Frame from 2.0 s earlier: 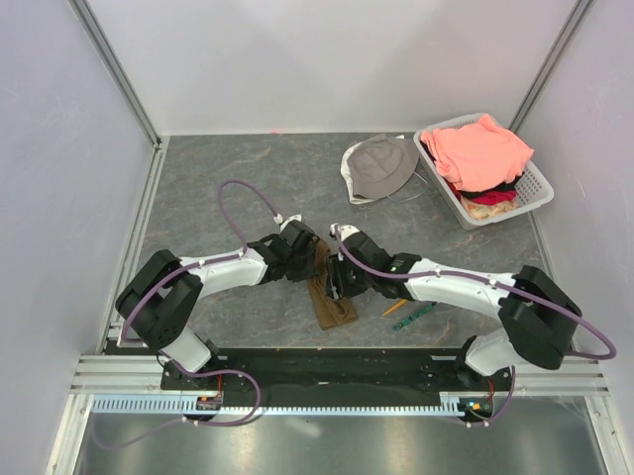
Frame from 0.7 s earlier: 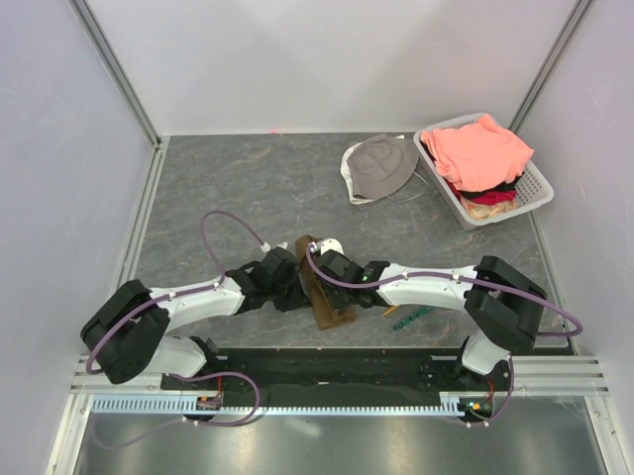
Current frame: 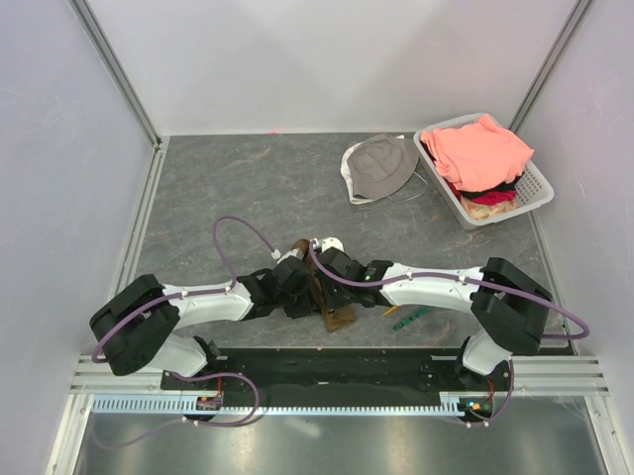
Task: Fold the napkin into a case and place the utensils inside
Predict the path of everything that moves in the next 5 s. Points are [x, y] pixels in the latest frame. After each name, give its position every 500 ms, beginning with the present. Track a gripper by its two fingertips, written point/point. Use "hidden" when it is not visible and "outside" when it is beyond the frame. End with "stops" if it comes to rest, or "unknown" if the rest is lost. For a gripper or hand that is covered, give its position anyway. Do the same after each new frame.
robot's left gripper: [321, 310]/[321, 310] [304, 269]/[312, 266] [299, 247]/[302, 246] [290, 246]/[291, 245] [287, 254]/[295, 252] [305, 255]/[308, 255] [299, 254]/[309, 254] [301, 253]/[301, 253] [303, 251]/[305, 251] [314, 249]/[314, 249] [316, 253]/[316, 253]
robot's right gripper: [325, 301]/[325, 301] [324, 305]/[331, 303] [318, 274]/[339, 271] [307, 255]/[325, 254] [315, 252]/[315, 252] [317, 250]/[317, 250] [315, 249]/[315, 249] [317, 249]/[317, 249] [323, 247]/[323, 247] stops

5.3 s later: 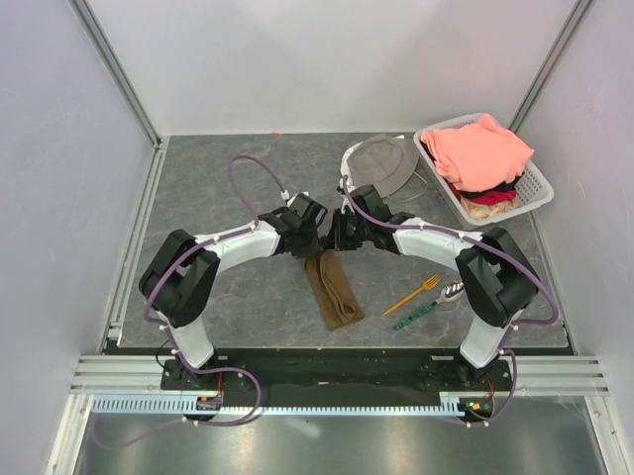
robot's left gripper: [317, 252]/[317, 252] [318, 253]/[318, 253] [317, 249]/[317, 249] [325, 245]/[325, 245] [315, 241]/[320, 240] [310, 243]/[317, 243] [311, 246]/[315, 246] [312, 243]/[312, 243] [312, 248]/[312, 248] [311, 252]/[311, 252] [311, 255]/[311, 255]
robot's right gripper: [324, 248]/[324, 248] [328, 245]/[328, 245] [330, 244]/[330, 244] [328, 243]/[328, 243] [327, 243]/[327, 243] [326, 243]/[326, 243] [325, 244]/[325, 244] [324, 244]/[324, 244] [315, 255]/[315, 255] [313, 257]/[321, 257] [314, 252]/[319, 251]

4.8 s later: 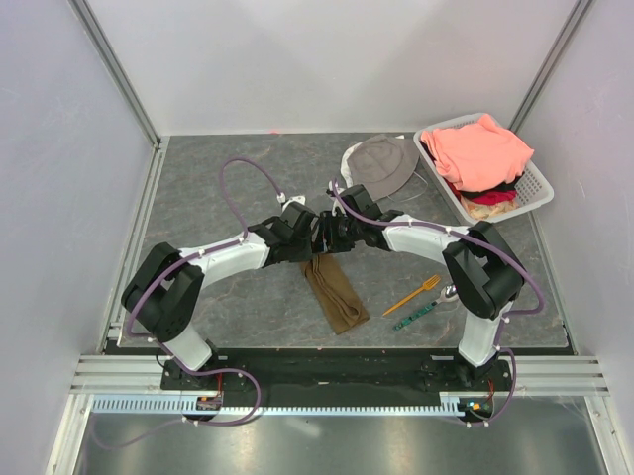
robot's left gripper: [310, 255]/[310, 255] [310, 252]/[310, 252] [304, 259]/[304, 259] stops
robot's right gripper: [312, 252]/[321, 251] [314, 251]/[314, 251] [303, 261]/[303, 261] [305, 254]/[312, 255] [305, 259]/[305, 259] [306, 262]/[312, 263] [308, 260]/[313, 260] [306, 261]/[308, 261] [299, 269]/[300, 269] [301, 266]/[309, 266] [307, 267]/[307, 267]

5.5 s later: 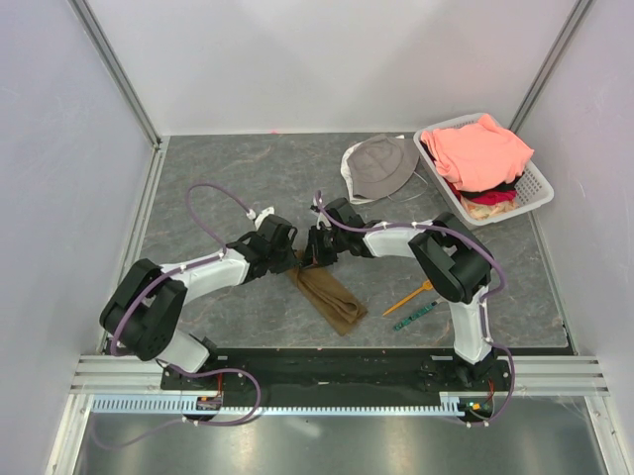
robot's left gripper: [298, 262]/[298, 262] [301, 261]/[301, 261] [298, 259]/[308, 256] [296, 281]/[301, 279] [310, 309]/[313, 308] [321, 313]/[323, 312] [316, 311]/[319, 310] [314, 272]/[316, 271] [311, 287]/[312, 286] [308, 283]/[310, 282] [272, 248]/[277, 245]
robot's right gripper: [300, 268]/[300, 268] [314, 265]/[322, 263] [331, 281]/[341, 276] [333, 295]/[345, 286] [334, 299]/[341, 294] [327, 301]/[327, 301] [327, 308]/[330, 307] [322, 308]/[332, 304] [321, 303]/[333, 299] [341, 317]/[344, 317] [315, 291]/[330, 283]

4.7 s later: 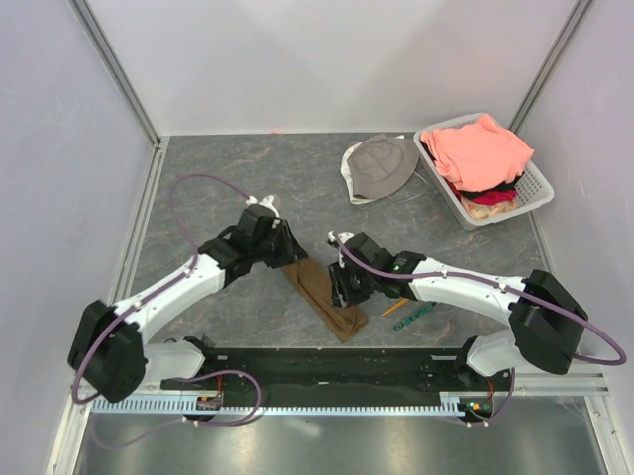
brown napkin: [324, 298] [324, 299] [323, 299] [320, 300] [314, 297] [307, 293] [304, 289] [309, 286] [308, 278] [307, 271] [304, 274]
robot's left gripper: [301, 257]/[306, 256] [262, 260]/[268, 258] [264, 278]/[270, 276] [263, 281]/[268, 279] [250, 274]/[257, 271] [249, 273]/[255, 270] [275, 271]/[280, 268] [291, 264]/[295, 261] [284, 258]/[288, 256] [280, 247]/[285, 245] [284, 268]/[287, 267]
robot's right gripper: [331, 304]/[339, 301] [311, 298]/[327, 288] [307, 311]/[322, 299] [312, 303]/[312, 303] [280, 302]/[280, 302] [289, 296]/[289, 296] [312, 273]/[327, 269] [330, 300]/[344, 293] [343, 283]/[358, 277] [352, 257]/[383, 254] [429, 264]/[455, 280]

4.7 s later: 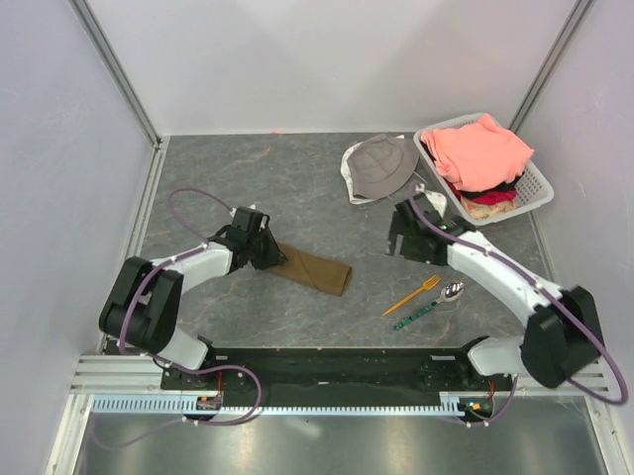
brown napkin: [307, 268] [301, 278] [295, 288] stops
green-handled spoon: [430, 306] [430, 306] [430, 307] [429, 310] [405, 288] [381, 273] [370, 269] [348, 271] [331, 275] [330, 278] [329, 281]
robot's left gripper: [283, 261]/[286, 259] [275, 288]/[278, 286] [271, 288]/[278, 282] [328, 278]/[337, 278] [371, 290]/[381, 294] [369, 286]/[381, 289] [356, 281]/[368, 284] [332, 277]/[332, 277] [315, 304]/[315, 304] [314, 311]/[314, 311] [312, 314]/[312, 314]
robot's right gripper: [392, 251]/[423, 258] [430, 282]/[455, 298] [426, 301]/[445, 314] [434, 310]/[434, 310] [412, 277]/[412, 277] [377, 268]/[377, 268] [369, 266]/[369, 266] [357, 257]/[381, 261] [356, 260]/[366, 255] [349, 259]/[352, 257] [348, 267]/[348, 267]

